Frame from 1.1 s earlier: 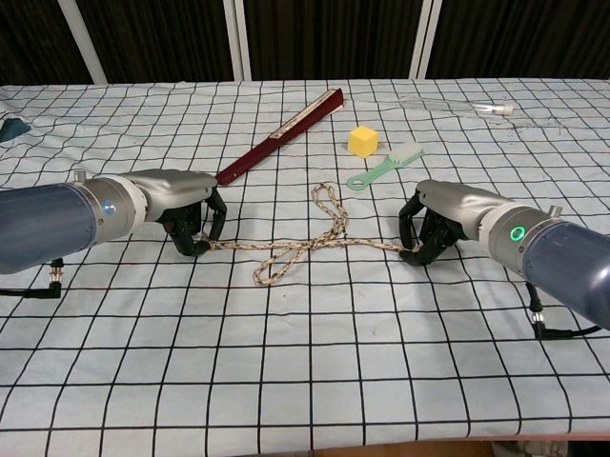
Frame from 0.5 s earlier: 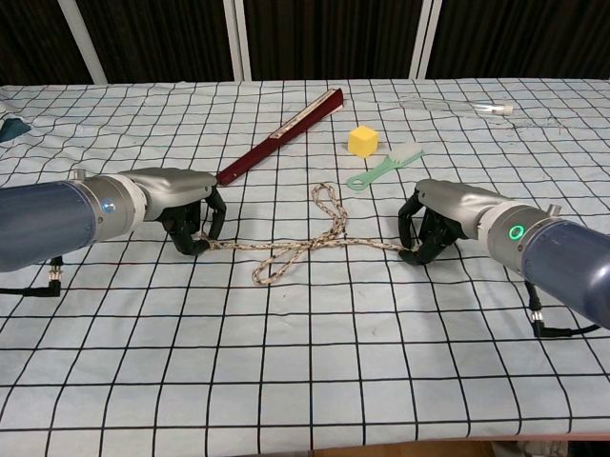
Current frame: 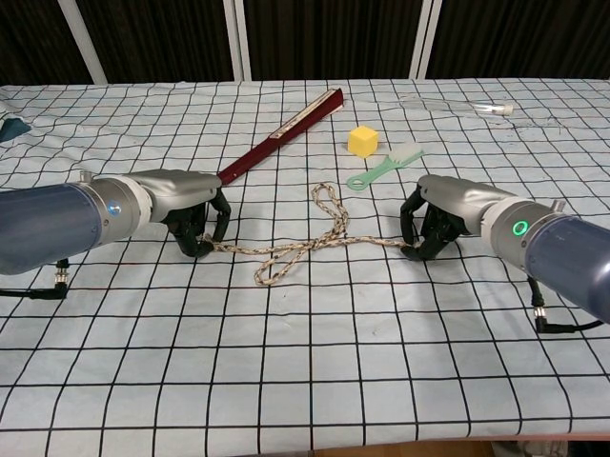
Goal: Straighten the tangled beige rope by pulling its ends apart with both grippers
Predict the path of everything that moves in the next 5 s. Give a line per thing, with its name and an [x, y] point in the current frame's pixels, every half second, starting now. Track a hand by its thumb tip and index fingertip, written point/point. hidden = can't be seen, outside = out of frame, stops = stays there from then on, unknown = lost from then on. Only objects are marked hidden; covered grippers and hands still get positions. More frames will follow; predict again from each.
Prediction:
beige rope: [310, 240] [313, 238] [318, 213] [329, 193] [360, 177] [375, 173] [348, 203] [345, 189] [345, 211] [345, 228] [345, 228]
left robot hand: [211, 248]/[216, 241] [213, 240]/[218, 233] [198, 218]/[203, 210] [170, 189]/[174, 182] [124, 161]/[129, 153] [97, 149]/[101, 141] [71, 151]/[76, 144] [60, 169]/[65, 163] [61, 195]/[71, 178] [54, 213]/[87, 151] [58, 175]/[93, 103]
right robot hand: [402, 249]/[409, 243] [407, 242]/[414, 235] [441, 221]/[448, 214] [498, 211]/[505, 205] [571, 195]/[579, 189] outside outside outside outside outside outside

